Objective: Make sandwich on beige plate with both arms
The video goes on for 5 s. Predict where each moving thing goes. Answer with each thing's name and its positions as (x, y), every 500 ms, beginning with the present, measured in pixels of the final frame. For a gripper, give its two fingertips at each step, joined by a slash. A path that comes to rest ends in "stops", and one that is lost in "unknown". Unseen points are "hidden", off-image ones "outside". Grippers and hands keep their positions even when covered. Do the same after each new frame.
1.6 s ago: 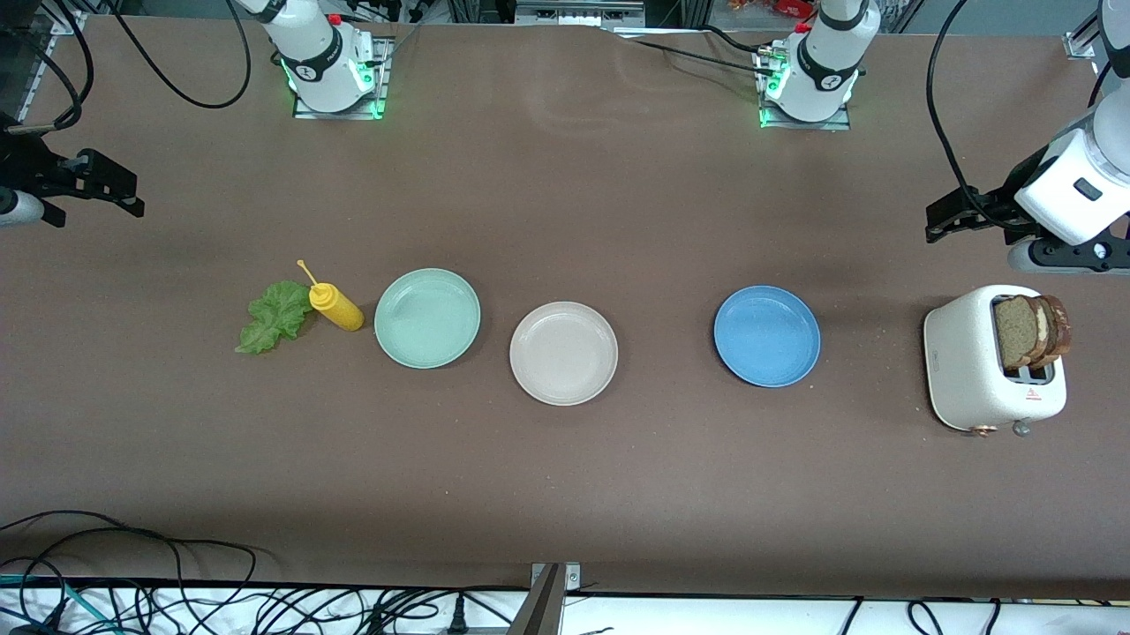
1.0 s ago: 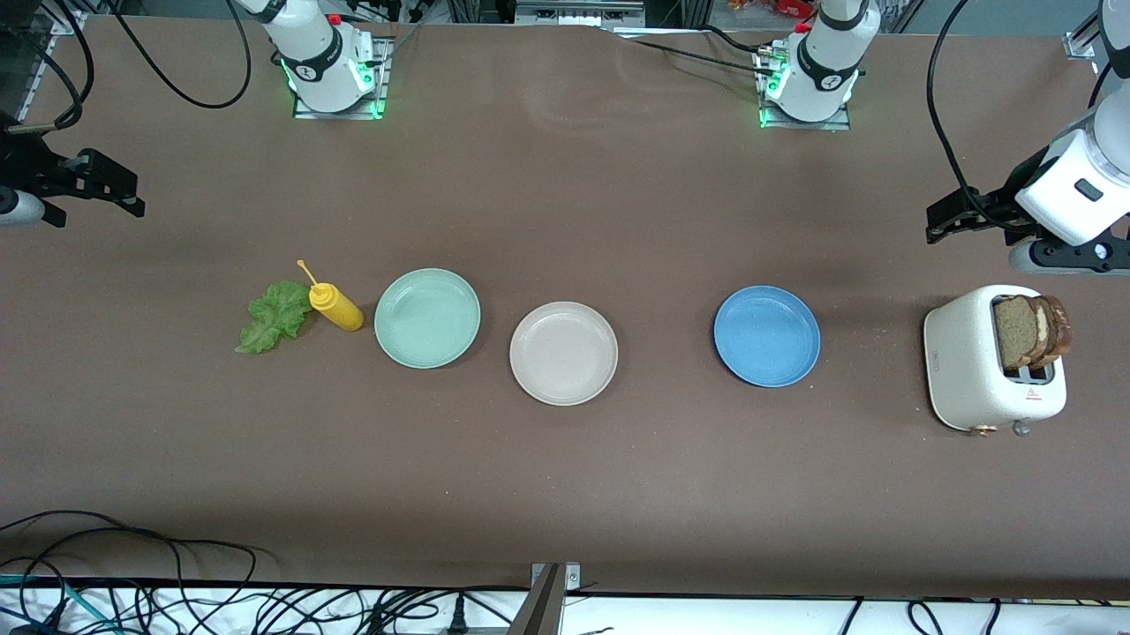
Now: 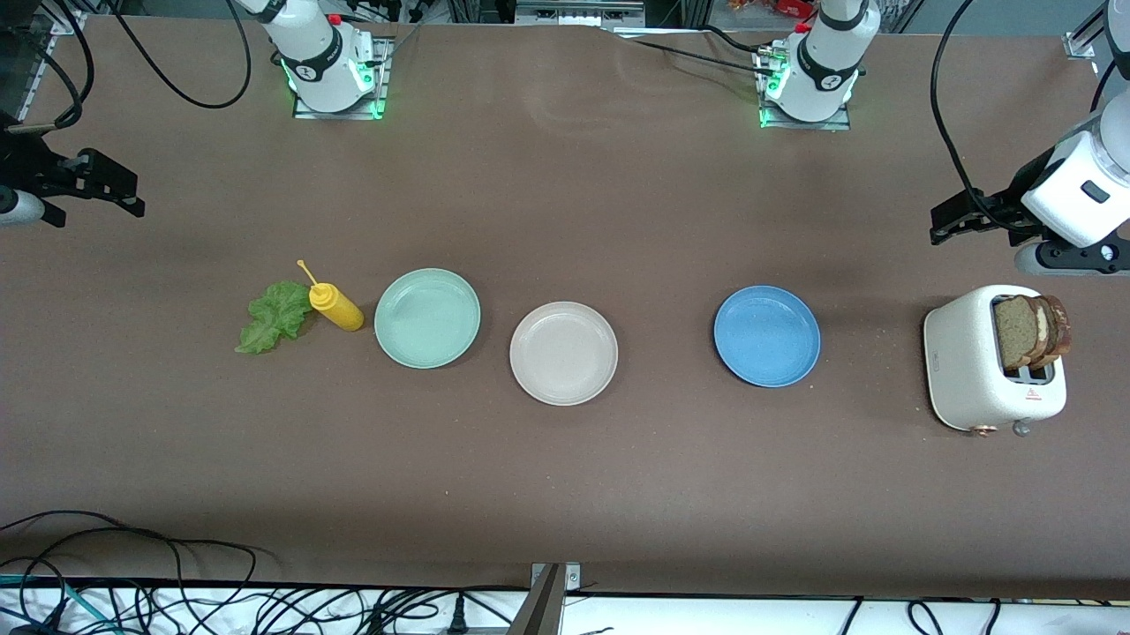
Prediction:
robot's left gripper: (935, 237)/(1007, 238) (934, 237)/(1006, 239) (932, 241)/(1004, 243) (932, 241)/(1004, 243) (932, 242)/(1004, 243) (933, 244)/(1004, 245) (933, 245)/(1004, 246) (934, 245)/(1005, 246) (934, 245)/(1005, 246) (945, 249)/(1016, 250) (982, 277)/(1051, 277)

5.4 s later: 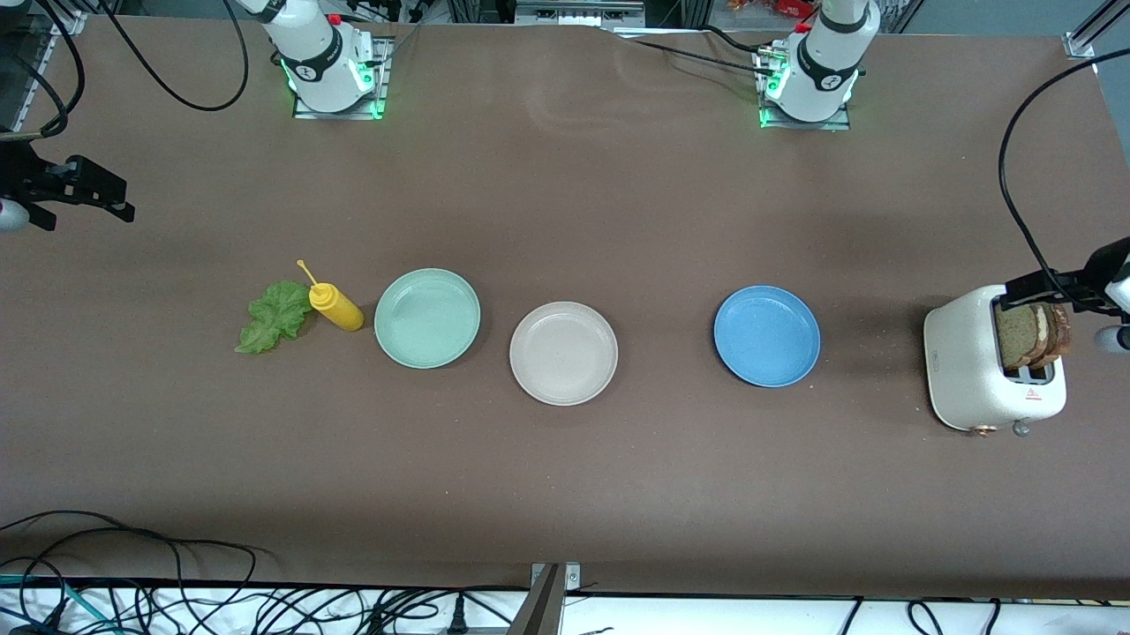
light brown bread slice: (1019, 332) (1019, 332) (1019, 332) (1019, 332) (1019, 332) (1019, 332) (1019, 332) (1019, 332) (1024, 333) (1012, 333) (994, 332)
robot's left gripper: (1003, 302)/(1070, 304) (1014, 328)/(1076, 330) (1004, 342)/(1064, 344) (1000, 345)/(1058, 347) (992, 346)/(1048, 347) (985, 343)/(1040, 343) (993, 337)/(1030, 338) (1010, 334)/(1020, 335) (1023, 334)/(1028, 334) (1044, 328)/(1050, 328) (1041, 323)/(1048, 324)

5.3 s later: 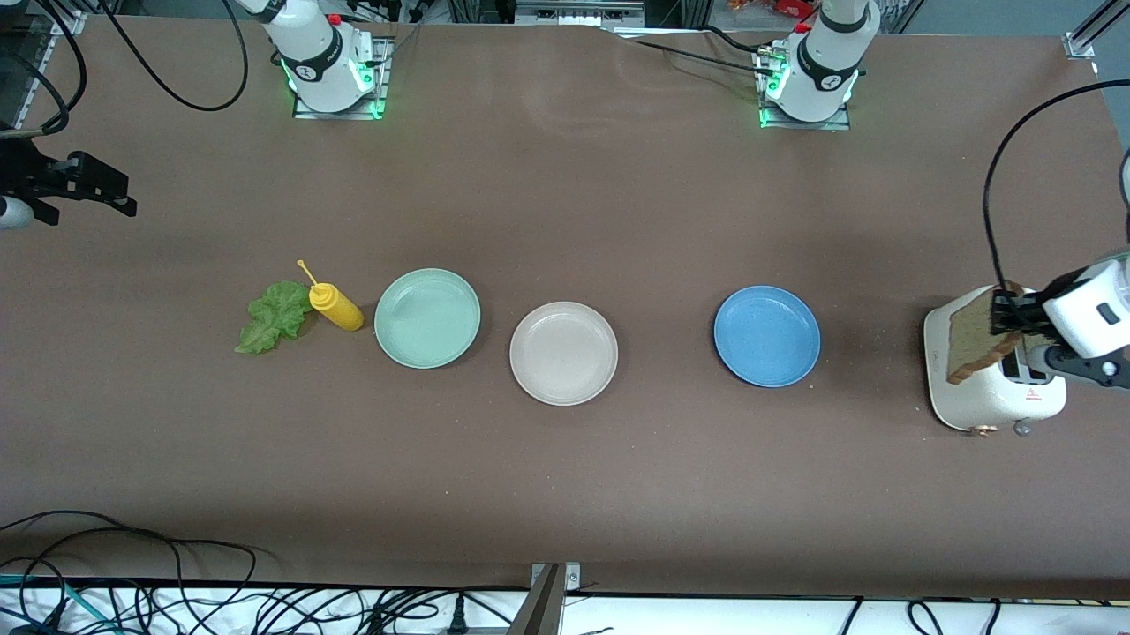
light brown bread slice: (983, 332) (851, 330) (721, 328) (640, 325) (592, 328) (556, 331) (546, 334) (550, 338) (559, 342) (567, 346) (572, 347)
robot's left gripper: (988, 327)/(994, 329) (876, 327)/(881, 329) (726, 325)/(730, 327) (644, 325)/(648, 325) (597, 327)/(601, 327) (560, 328)/(564, 328) (551, 332)/(555, 331) (551, 335)/(564, 334) (558, 344)/(584, 345) (590, 354)/(622, 356) (621, 360)/(661, 361)

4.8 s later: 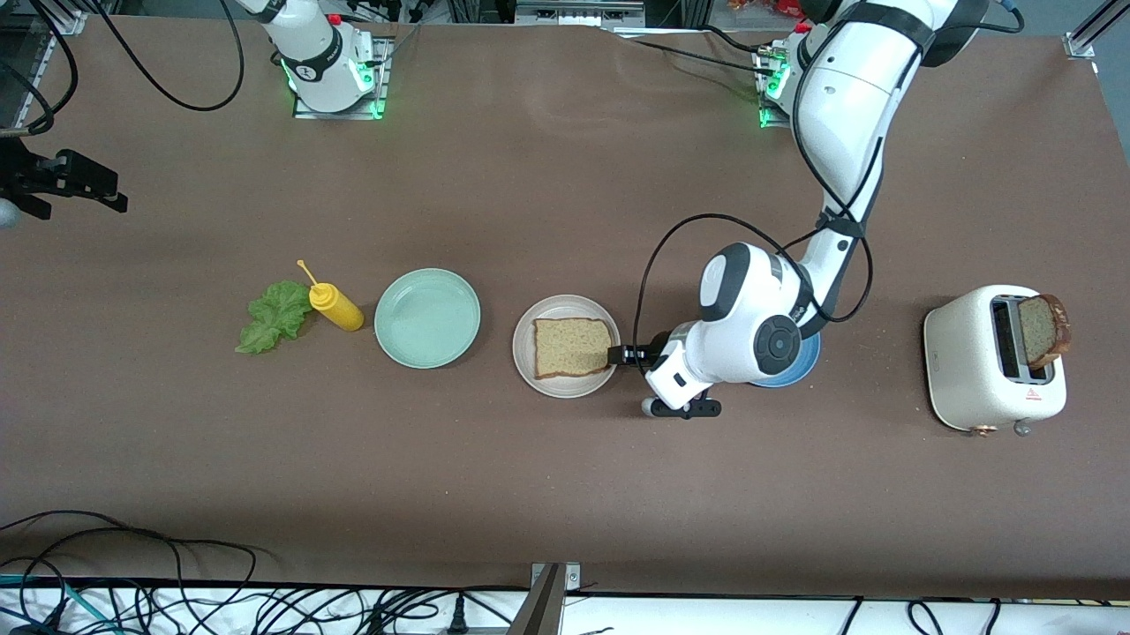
green lettuce leaf: (275, 316) (275, 316) (275, 316) (275, 316) (275, 316) (275, 316) (275, 316) (272, 316) (263, 316) (265, 307) (290, 278)
robot's left gripper: (611, 357)/(648, 359) (655, 365)/(698, 363) (737, 368)/(786, 367) (793, 370)/(847, 368) (815, 369)/(871, 367) (835, 372)/(891, 369) (877, 369)/(937, 366) (889, 348)/(952, 346) (909, 336)/(973, 334) (920, 326)/(985, 323) (927, 302)/(994, 300)
robot's right gripper: (51, 212)/(121, 206) (51, 212)/(122, 206) (55, 214)/(125, 207) (71, 227)/(138, 221) (103, 249)/(165, 247) (157, 276)/(213, 278) (196, 310)/(245, 314) (236, 329)/(265, 332) (249, 330)/(250, 330) (220, 325)/(222, 326) (183, 302)/(185, 302)

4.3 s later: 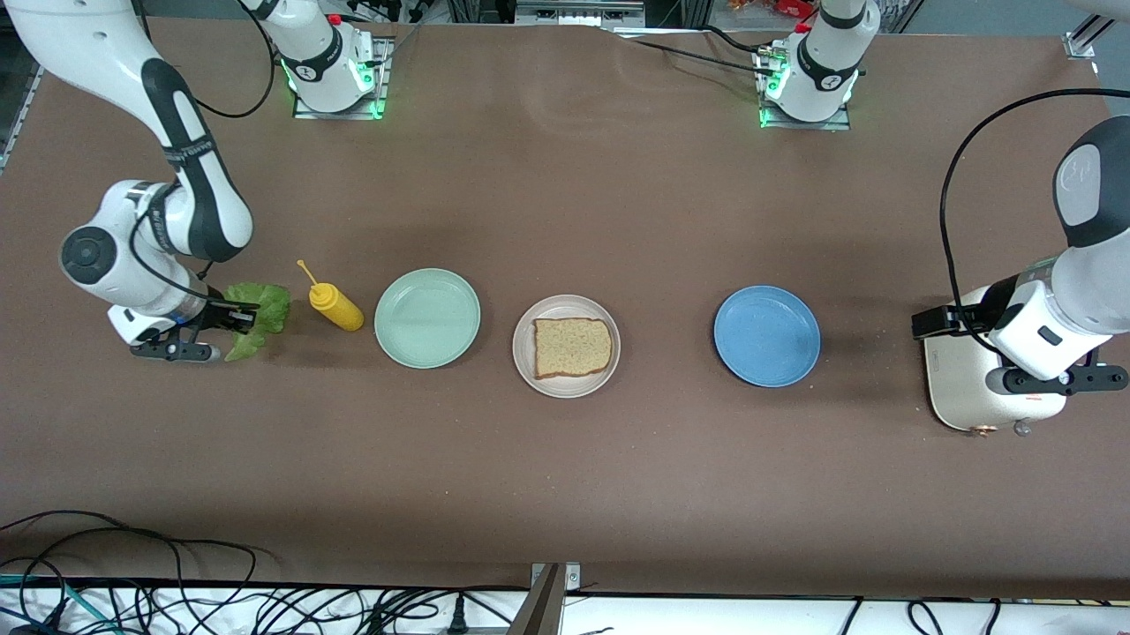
green lettuce leaf: (256, 317) (281, 289) (306, 260) (356, 241) (473, 287) (554, 329) (565, 338) stops
robot's left gripper: (916, 330)/(981, 328) (925, 318)/(991, 315) (933, 267)/(1002, 266) (961, 251)/(1035, 249) (965, 252)/(1037, 250) (973, 263)/(1043, 260) (988, 282)/(1056, 279) (992, 284)/(1060, 280) (1002, 288)/(1073, 286) (1021, 299)/(1093, 298) (1042, 318)/(1113, 320)
robot's right gripper: (238, 329)/(240, 329) (188, 315)/(190, 315) (214, 275)/(216, 275) (345, 253)/(347, 254) (461, 301)/(462, 302) (547, 343)/(548, 344) (557, 355)/(559, 359) (543, 346)/(557, 377) (483, 338)/(510, 377) (385, 329)/(429, 356) (282, 283)/(339, 297)

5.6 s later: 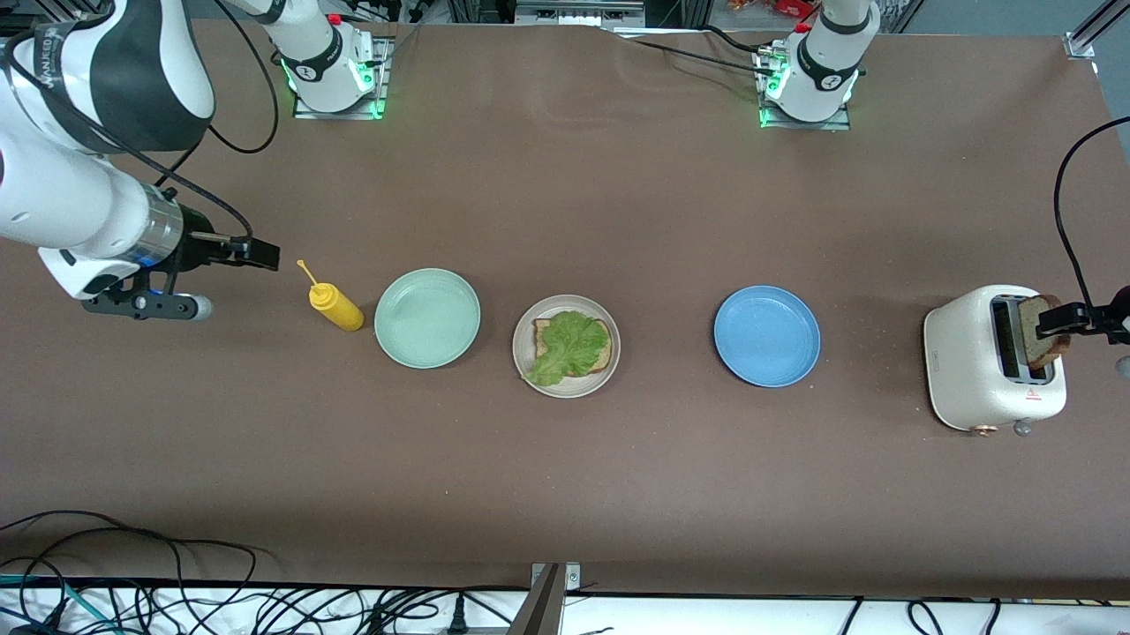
dark-crusted bread slice: (1043, 332) (1043, 332) (1043, 332) (1043, 332) (1048, 333) (1055, 335) (1062, 340) (1053, 337) (1032, 338) (1010, 338) (992, 339)
yellow mustard bottle: (334, 303) (334, 303) (334, 303) (334, 303) (334, 303) (334, 303) (334, 303) (337, 303) (342, 312) (347, 322) (351, 330)
robot's left gripper: (1040, 333)/(1107, 337) (1031, 335)/(1093, 338) (1024, 333)/(1081, 335) (1037, 333)/(1058, 334) (1051, 335)/(1059, 335) (1071, 337)/(1078, 337) (1084, 336)/(1091, 336) (1073, 332)/(1080, 333) (1053, 333)/(1060, 335) (1023, 333)/(1029, 334) (1008, 334)/(1014, 336)
robot's right gripper: (210, 258)/(272, 263) (195, 259)/(256, 259) (142, 278)/(198, 262) (142, 298)/(185, 266) (207, 325)/(231, 281) (249, 332)/(264, 286) (308, 328)/(315, 282) (335, 324)/(339, 277) (353, 316)/(354, 287) (350, 328)/(352, 314) (371, 338)/(372, 333)

